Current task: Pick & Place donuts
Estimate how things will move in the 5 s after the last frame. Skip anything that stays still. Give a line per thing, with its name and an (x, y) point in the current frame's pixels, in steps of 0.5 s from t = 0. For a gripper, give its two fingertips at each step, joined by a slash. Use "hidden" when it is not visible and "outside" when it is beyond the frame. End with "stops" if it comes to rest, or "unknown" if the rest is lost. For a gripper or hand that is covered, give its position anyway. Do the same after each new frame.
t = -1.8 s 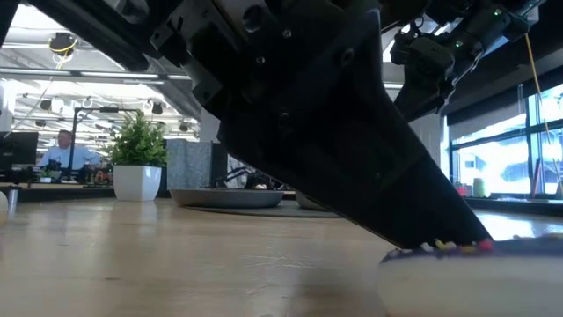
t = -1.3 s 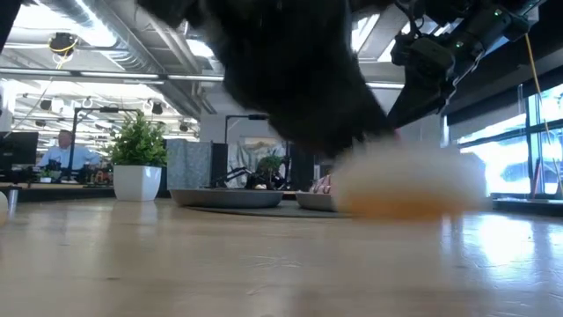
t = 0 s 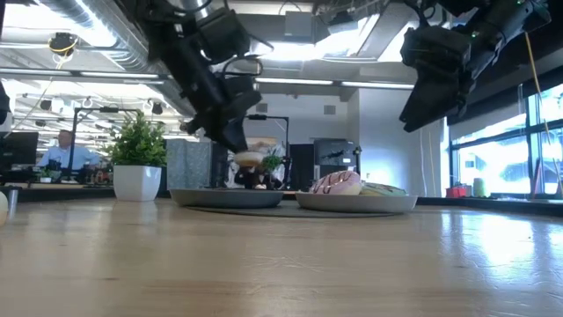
small purple sprinkled donut: (249, 159) (248, 172) (246, 184) hidden hidden hidden hidden hidden hidden hidden hidden
robot's left gripper: (246, 157)/(247, 157) (247, 176)/(247, 176) (244, 181)/(245, 181) (241, 191)/(242, 191) (242, 192)/(243, 192) (240, 188)/(246, 189) (317, 116)/(323, 110) (329, 96)/(333, 88) (328, 96)/(333, 88) (330, 93)/(335, 84) outside
robot's right gripper: (401, 121)/(405, 131) (398, 121)/(403, 130) (398, 121)/(403, 130) (398, 121)/(403, 130) (398, 121)/(403, 130) (399, 121)/(403, 130) (483, 0)/(454, 32) outside outside outside outside

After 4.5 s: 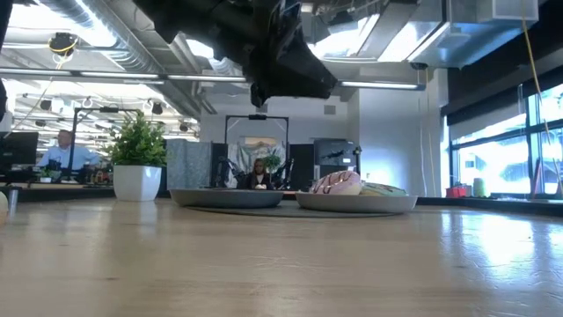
small chocolate sprinkled donut: hidden (558, 109) (293, 60) (277, 174) (276, 195) (276, 195) (276, 196) (276, 197) (276, 201) (270, 206) (270, 206)
robot's left gripper: (330, 93)/(335, 84) outside outside outside outside outside outside outside outside (199, 5)/outside (238, 72)/(243, 67)
robot's right gripper: outside outside (299, 56)/(298, 59) (276, 181)/(277, 181) (277, 190)/(278, 190) (277, 190)/(278, 191) (277, 190)/(278, 191) (276, 190)/(279, 191) (280, 192)/(284, 194) (288, 184)/(292, 187) (356, 90)/(357, 99)

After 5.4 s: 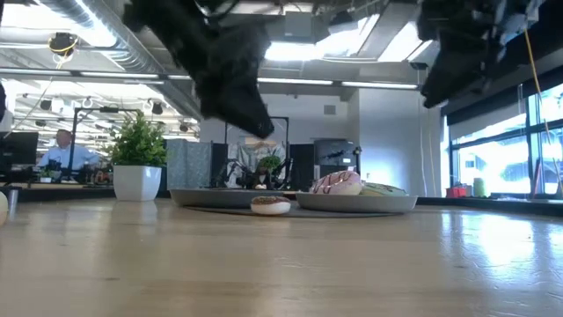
small chocolate sprinkled donut: (270, 206) (270, 206) (272, 206) (271, 206) (270, 207) (270, 207) (270, 207) (269, 206) (258, 200) (242, 190) (225, 180)
robot's left gripper: (267, 136)/(271, 132) (267, 184)/(273, 182) (267, 200)/(270, 200) (269, 197)/(269, 197) (273, 165)/(273, 165) (268, 168)/(274, 165) (266, 179)/(275, 176) (259, 201)/(267, 199) (260, 205)/(265, 204) (263, 176)/(264, 176) (212, 154)/(213, 154)
robot's right gripper: (421, 94)/(423, 105) (427, 98)/(429, 109) (427, 99)/(429, 110) (428, 99)/(429, 110) (428, 99)/(429, 110) (428, 99)/(429, 110) (426, 99)/(428, 110) (426, 99)/(428, 110) (426, 100)/(428, 110) (427, 100)/(428, 110) (430, 103)/(431, 112)

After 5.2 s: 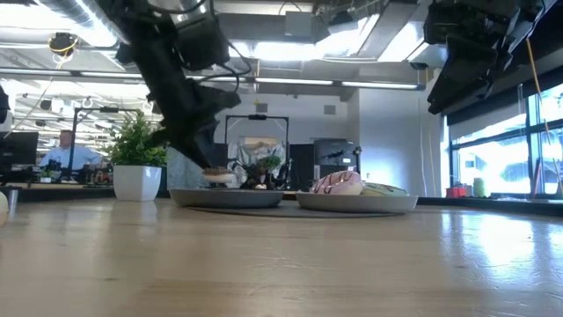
large golden donut: (0, 209) (0, 209) (0, 209) (0, 209) (0, 209) (0, 209) (0, 209) (0, 209) (0, 209) (19, 178) (44, 139)
robot's left gripper: (215, 172)/(215, 172) (212, 192)/(212, 192) (210, 194)/(211, 194) (210, 193)/(211, 193) (205, 194)/(209, 194) (200, 194)/(211, 192) (230, 110)/(235, 101) (120, 56)/(99, 30) outside outside outside
robot's right gripper: (430, 103)/(431, 112) (431, 104)/(431, 113) (431, 104)/(432, 113) (431, 104)/(432, 113) (431, 104)/(432, 113) (431, 104)/(431, 113) (430, 103)/(431, 112) (412, 91)/(414, 101) (406, 84)/(409, 95) stops

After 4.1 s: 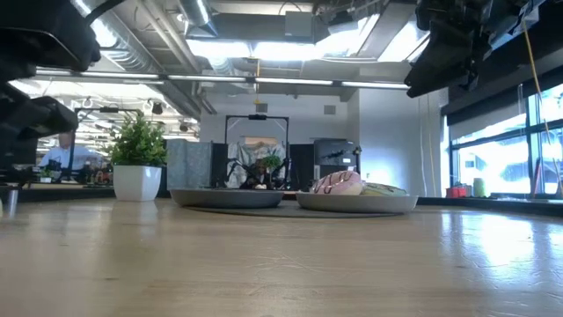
large golden donut: (0, 209) (24, 170) (49, 131) (182, 85) (310, 79) (347, 120) (352, 148) (357, 152) (356, 163) (356, 166) (355, 169)
robot's left gripper: outside outside outside (206, 86)/(206, 85) (309, 76)/(309, 76) (336, 117)/(336, 117) (348, 138)/(348, 138) (346, 149)/(346, 149) (346, 161)/(346, 160) (343, 163)/(345, 161) (340, 164)/(347, 161)
robot's right gripper: (406, 84)/(409, 95) (406, 84)/(409, 95) (407, 85)/(409, 96) (408, 85)/(410, 96) (402, 71)/(402, 84) (411, 77)/(411, 90) (420, 88)/(419, 100) (417, 91)/(417, 101) (417, 91)/(417, 101) (420, 94)/(420, 103) (421, 95)/(421, 104)

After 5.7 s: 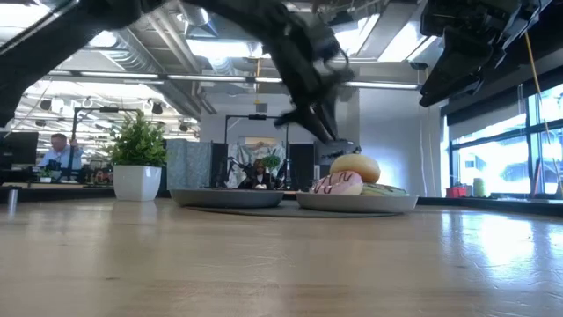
robot's left gripper: (330, 145)/(337, 141) (296, 57)/(298, 49) (220, 9)/outside outside (131, 2)/outside (124, 12)/outside (130, 51)/(121, 40) (131, 56)/(121, 45) stops
robot's right gripper: (422, 95)/(421, 105) (457, 33)/(447, 49) outside/(476, 2) outside outside outside (510, 7)/(486, 28) (517, 36)/(490, 51) stops

